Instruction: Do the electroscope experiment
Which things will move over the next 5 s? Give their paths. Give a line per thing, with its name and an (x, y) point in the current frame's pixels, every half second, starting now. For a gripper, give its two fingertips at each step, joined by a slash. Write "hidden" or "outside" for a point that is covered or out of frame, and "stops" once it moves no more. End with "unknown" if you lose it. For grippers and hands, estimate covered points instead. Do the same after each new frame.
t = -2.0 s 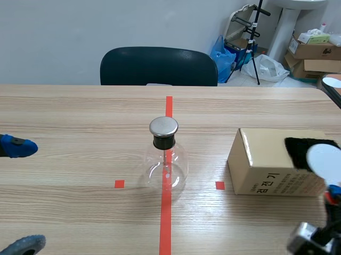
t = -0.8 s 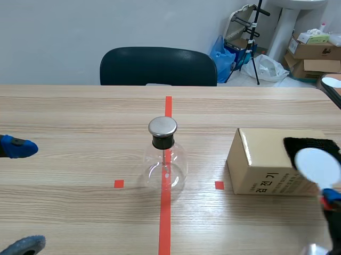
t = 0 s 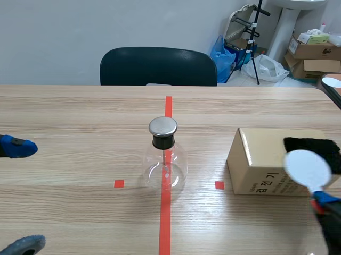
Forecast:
white round plastic paddle: (309, 171) (331, 170) (304, 171) (307, 171) (329, 170) (326, 170) (327, 170) (330, 133) (301, 101) (267, 92) (234, 98)
robot's left gripper: (34, 152)/(39, 231) (34, 152)/(39, 232) (34, 151)/(39, 231) (33, 151)/(39, 231) (34, 151)/(39, 231) (34, 151)/(39, 231) (34, 151)/(39, 231) (34, 151)/(39, 231) (34, 151)/(39, 231) (40, 163)/(44, 208) (97, 187)/(97, 187)
robot's right gripper: (326, 200)/(327, 199) (340, 200)/(340, 200) (338, 200)/(339, 200) (310, 203)/(310, 203) (323, 201)/(324, 200) (331, 200)/(331, 200) (332, 200)/(332, 199) (340, 162)/(340, 161) (301, 129)/(301, 129) (268, 115)/(268, 115) (230, 124)/(231, 123)

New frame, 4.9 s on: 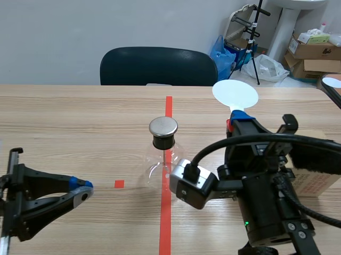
white round plastic paddle: (235, 96) (229, 105) (223, 113) (220, 118) (221, 118) (222, 117) (222, 117) (222, 117) (222, 117) (223, 115) (224, 112)
robot's left gripper: (89, 190)/(89, 190) (116, 160)/(116, 160) (129, 164)/(129, 164) stops
robot's right gripper: (236, 120)/(236, 119) (220, 135)/(221, 134) (219, 141)/(220, 140) (221, 141)/(222, 140) (222, 141)/(222, 140) stops

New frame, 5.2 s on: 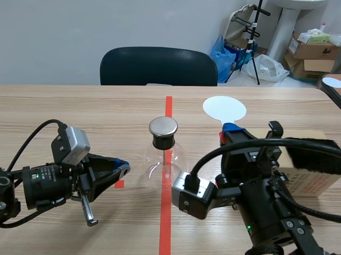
white round plastic paddle: (225, 110) (203, 118) (180, 125) (172, 124) (173, 120) (177, 119) (202, 113) (246, 108) (254, 108) (228, 109) (201, 111)
robot's right gripper: (226, 134)/(227, 133) (217, 135)/(217, 134) (191, 146)/(191, 145) (183, 147)/(183, 146) (183, 143)/(183, 142) (183, 143)/(183, 142) (206, 134)/(206, 134) (248, 128)/(248, 127) (257, 127)/(257, 127) (253, 127)/(253, 127) (212, 132)/(212, 131)

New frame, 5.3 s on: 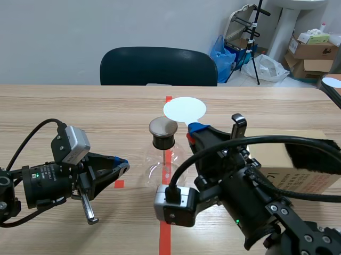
white round plastic paddle: (185, 112) (174, 116) (169, 118) (170, 118) (199, 113) (246, 103) (257, 103) stops
robot's right gripper: (193, 134)/(193, 133) (181, 139)/(181, 139) (180, 141)/(180, 140) (180, 141)/(180, 140) (204, 131)/(204, 130) (245, 123)/(245, 122) (254, 122)/(254, 122) stops

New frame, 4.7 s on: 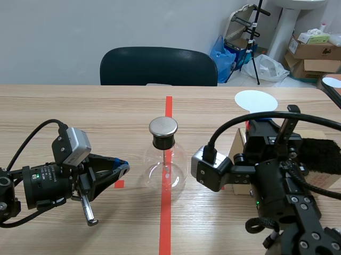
white round plastic paddle: (256, 103) (256, 103) (256, 103) (256, 103) (256, 103) (252, 103) (214, 106) (190, 112) (172, 118) (167, 120) (167, 120)
robot's right gripper: (253, 123)/(253, 122) (253, 123)/(253, 122) (253, 123)/(254, 122) (253, 123)/(254, 122) (253, 123)/(254, 122) (253, 123)/(253, 122) (218, 127)/(218, 126) (188, 136)/(188, 136) (178, 142)/(178, 141) stops

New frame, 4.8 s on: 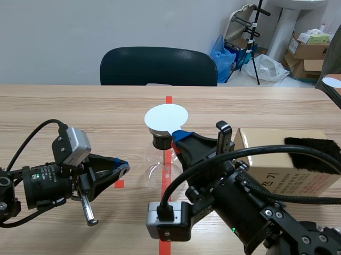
white round plastic paddle: (167, 120) (167, 120) (167, 120) (168, 119) (168, 119) (168, 119) (173, 117) (201, 112) (234, 106) (251, 103) (203, 111)
robot's right gripper: (178, 142)/(178, 141) (178, 142)/(178, 141) (178, 142)/(178, 141) (178, 142)/(178, 141) (179, 141)/(179, 140) (179, 141)/(179, 140) (179, 141)/(179, 140) (222, 125)/(222, 124) (255, 122)/(256, 121) (251, 122)/(251, 121) (201, 131)/(201, 131)

